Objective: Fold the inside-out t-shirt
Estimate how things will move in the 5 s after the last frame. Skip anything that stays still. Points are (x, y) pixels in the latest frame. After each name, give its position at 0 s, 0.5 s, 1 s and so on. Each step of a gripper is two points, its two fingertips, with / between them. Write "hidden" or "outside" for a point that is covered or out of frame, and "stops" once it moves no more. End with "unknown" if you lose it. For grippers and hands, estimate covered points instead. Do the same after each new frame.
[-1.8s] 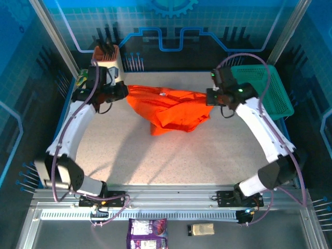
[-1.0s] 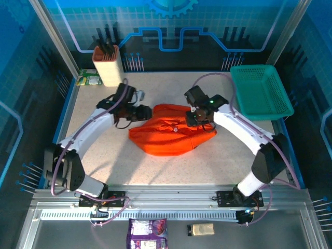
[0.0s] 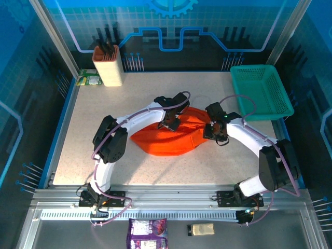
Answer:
orange t-shirt: (171, 131) (178, 127) (184, 125) (190, 123) (195, 122) (195, 122) (189, 112) (181, 124) (174, 141) stops
robot's left gripper: (165, 123)/(173, 127) (173, 114)/(173, 114) (133, 84)/(133, 84) (133, 114)/(139, 113) (159, 126)/(167, 126) (165, 125)/(165, 125) (152, 100)/(152, 100) (110, 84)/(110, 84) (123, 130)/(123, 130) (124, 126)/(132, 123) (158, 127)/(162, 127)
robot's right gripper: (207, 136)/(215, 137) (218, 114)/(218, 114) (223, 78)/(224, 78) (212, 110)/(219, 111) (220, 127)/(227, 129) (219, 141)/(228, 144) (228, 122)/(228, 123) (251, 89)/(252, 89) (224, 124)/(224, 124) (218, 126)/(224, 127) (173, 128)/(181, 127)

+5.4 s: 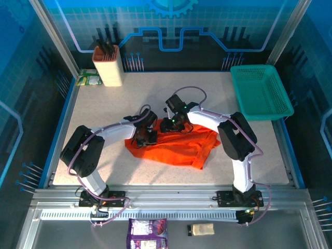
orange t-shirt: (173, 142) (169, 142) (169, 142) (169, 142) (169, 142) (169, 142) (167, 140) (167, 139) (168, 134) (174, 108) (179, 83)
robot's left gripper: (153, 144)/(153, 144) (149, 146)/(150, 146) (156, 123)/(164, 123) (155, 131)/(162, 134) (155, 133)/(160, 135) (156, 126)/(156, 126) (149, 110)/(149, 110) (145, 109)/(146, 109) (141, 110)/(141, 110) (133, 103)/(133, 103) (88, 61)/(88, 61)
robot's right gripper: (163, 131)/(169, 131) (170, 111)/(176, 112) (190, 112)/(196, 113) (208, 119)/(215, 121) (214, 127)/(220, 129) (213, 138)/(219, 140) (209, 138)/(215, 140) (213, 125)/(220, 126) (217, 122)/(223, 123) (219, 113)/(219, 113) (256, 50)/(256, 50)

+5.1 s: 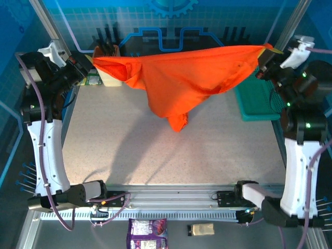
orange t-shirt: (180, 78) (177, 80) (174, 81) (172, 87) (174, 103) (176, 118) (177, 129) (177, 123) (177, 118) (178, 114) (179, 110)
robot's left gripper: (90, 59)/(90, 59) (74, 22)/(74, 22) (90, 26)/(90, 26) (85, 40)/(85, 40) (92, 38)/(92, 38) (128, 69)/(132, 65) (144, 120)/(150, 118) (139, 143)/(144, 141) (138, 106)/(143, 103) (145, 135)/(151, 133) (147, 150)/(153, 148)
robot's right gripper: (264, 48)/(264, 48) (241, 65)/(241, 65) (267, 53)/(267, 54) (268, 57)/(269, 57) (260, 56)/(260, 56) (225, 78)/(231, 81) (202, 119)/(210, 121) (201, 142)/(212, 146) (206, 116)/(217, 121) (208, 133)/(220, 135) (211, 141)/(220, 141)

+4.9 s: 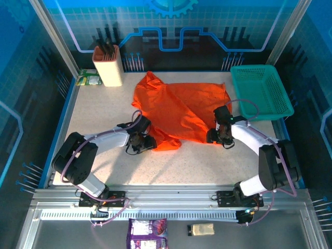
orange t-shirt: (179, 110) (179, 110) (179, 110) (179, 110) (179, 110) (179, 110) (179, 110) (178, 106) (177, 115) (180, 119) (183, 121)
robot's left gripper: (147, 150)/(154, 148) (149, 134)/(149, 133) (150, 133)/(150, 133) (149, 136)/(149, 136) (148, 138)/(148, 138) (145, 138)/(145, 138) (145, 137)/(145, 137) (133, 108)/(134, 108) (124, 106)/(124, 106) (137, 132)/(137, 132) (140, 123)/(145, 121)
robot's right gripper: (210, 141)/(221, 141) (216, 131)/(219, 131) (210, 138)/(217, 136) (217, 142)/(224, 141) (209, 139)/(221, 138) (220, 138)/(230, 138) (223, 141)/(226, 141) (233, 121)/(233, 121) (237, 111)/(238, 112) (231, 132)/(231, 132) (234, 124)/(239, 125)

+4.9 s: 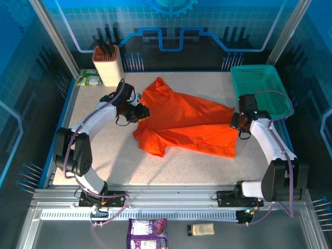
orange t-shirt: (183, 121) (183, 121) (183, 121) (185, 120) (189, 119) (189, 118) (188, 116) stops
robot's left gripper: (145, 118)/(149, 116) (134, 141)/(135, 141) (139, 136)/(139, 136) (140, 133)/(140, 133) (140, 125)/(141, 125) (152, 133)/(152, 133) (153, 130)/(153, 130) (151, 124)/(151, 124) (143, 116)/(144, 115) (131, 119)/(132, 119) (128, 118)/(129, 118)
robot's right gripper: (238, 125)/(240, 126) (193, 130)/(198, 130) (160, 154)/(167, 152) (178, 140)/(178, 140) (193, 135)/(200, 135) (170, 150)/(177, 147) (168, 145)/(176, 142) (175, 134)/(175, 134) (166, 142)/(173, 136) (165, 140)/(165, 140) (156, 142)/(163, 139)

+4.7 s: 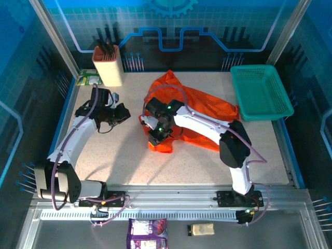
orange t-shirt: (187, 114) (186, 115) (186, 117) (185, 119) (185, 120) (184, 122) (187, 119) (192, 113) (192, 113) (191, 114) (187, 118)
robot's left gripper: (129, 116)/(130, 116) (129, 128)/(131, 127) (141, 151)/(148, 148) (145, 157)/(151, 154) (147, 144)/(151, 142) (143, 157)/(149, 153) (148, 147)/(154, 144) (151, 129)/(157, 126) (129, 135)/(134, 131) stops
robot's right gripper: (153, 145)/(155, 144) (161, 144)/(168, 141) (164, 150)/(172, 148) (166, 154)/(172, 154) (166, 151)/(171, 150) (168, 150)/(177, 148) (167, 147)/(175, 147) (173, 134)/(179, 133) (148, 147)/(152, 143) (150, 147)/(153, 145) (142, 154)/(148, 151)

